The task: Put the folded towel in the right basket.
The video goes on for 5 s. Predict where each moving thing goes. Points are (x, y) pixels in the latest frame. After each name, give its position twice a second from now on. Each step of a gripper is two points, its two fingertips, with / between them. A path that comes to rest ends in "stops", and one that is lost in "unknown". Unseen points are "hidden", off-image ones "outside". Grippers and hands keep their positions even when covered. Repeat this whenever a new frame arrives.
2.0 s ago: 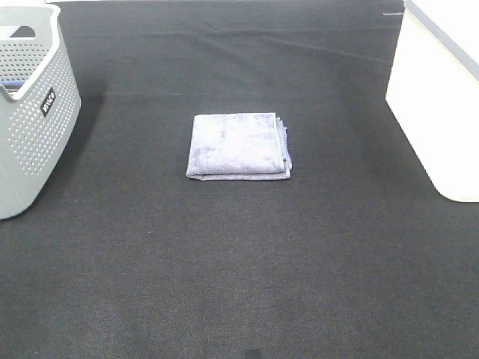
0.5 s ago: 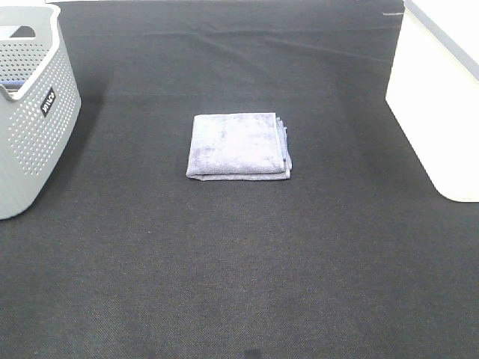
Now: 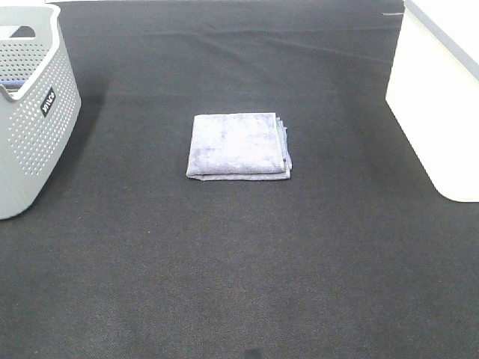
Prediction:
black robot gripper: outside outside outside outside outside outside outside outside (334, 28)/(382, 28) (307, 76)/(350, 79) (274, 134)/(312, 139)

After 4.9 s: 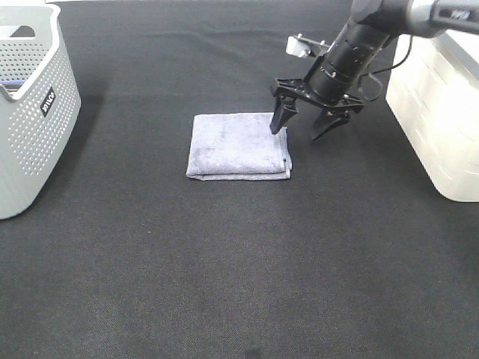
folded lavender towel: (239, 147) (240, 146) (241, 145) (246, 138) (318, 40) (438, 13) (472, 36) hidden hidden hidden hidden
black robot gripper: (275, 133)/(314, 139) (273, 136)/(301, 139) (271, 139)/(288, 139) (269, 142)/(276, 139) outside outside outside outside outside outside outside

